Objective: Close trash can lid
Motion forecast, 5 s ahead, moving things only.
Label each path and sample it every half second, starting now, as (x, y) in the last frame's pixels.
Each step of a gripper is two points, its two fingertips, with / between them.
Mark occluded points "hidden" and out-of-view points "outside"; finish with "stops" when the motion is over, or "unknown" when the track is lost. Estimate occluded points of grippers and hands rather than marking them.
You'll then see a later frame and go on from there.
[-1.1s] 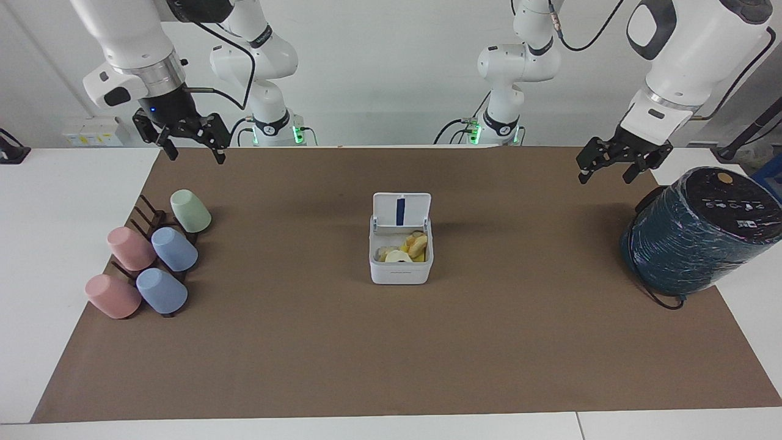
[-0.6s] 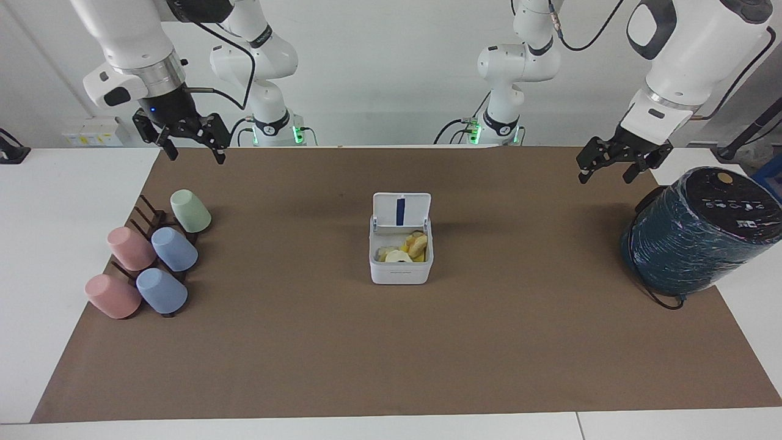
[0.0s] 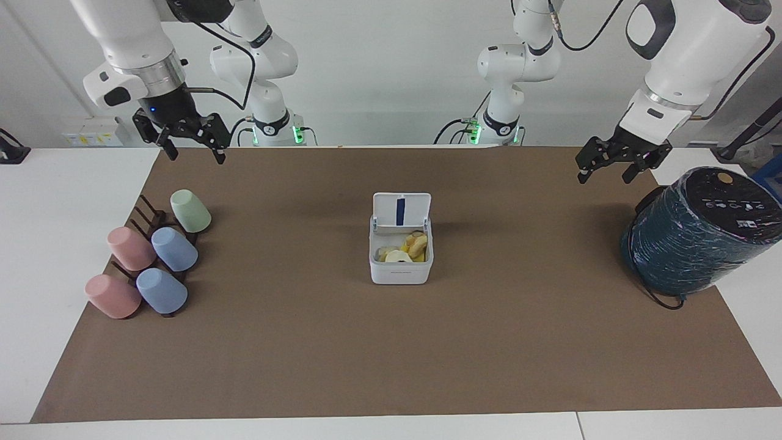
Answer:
white trash can lid: (401, 210) (401, 210) (401, 210) (401, 210) (401, 210) (401, 210) (401, 210) (401, 215) (401, 223) (401, 227) (401, 234)
robot's left gripper: (587, 179)/(628, 178) (572, 178)/(614, 179) (507, 174)/(546, 173) (467, 164)/(482, 164) (433, 165)/(443, 165) (416, 172)/(422, 172) (406, 190)/(408, 190) (401, 208)/(402, 208) (407, 225)/(408, 225) (407, 232)/(408, 232) (405, 249)/(406, 249)

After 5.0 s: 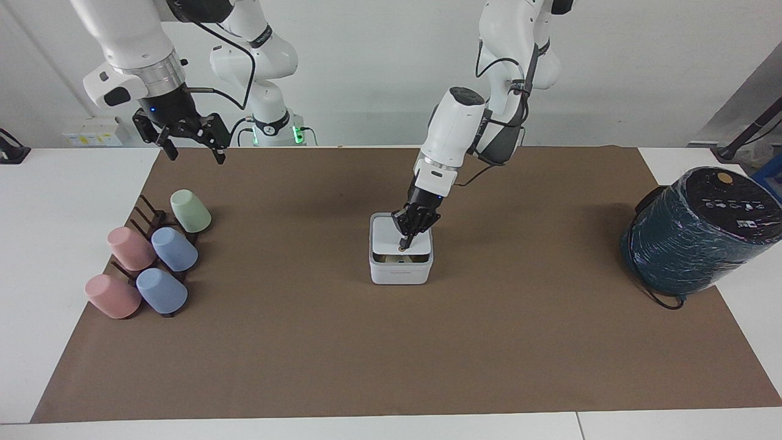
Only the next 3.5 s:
robot's left gripper: (405, 248)/(405, 248) (407, 258)/(407, 258) (406, 259)/(407, 259) (407, 259)/(407, 259) (452, 246)/(453, 245) (536, 204)/(537, 204) (572, 181)/(583, 180) (576, 179)/(617, 177)

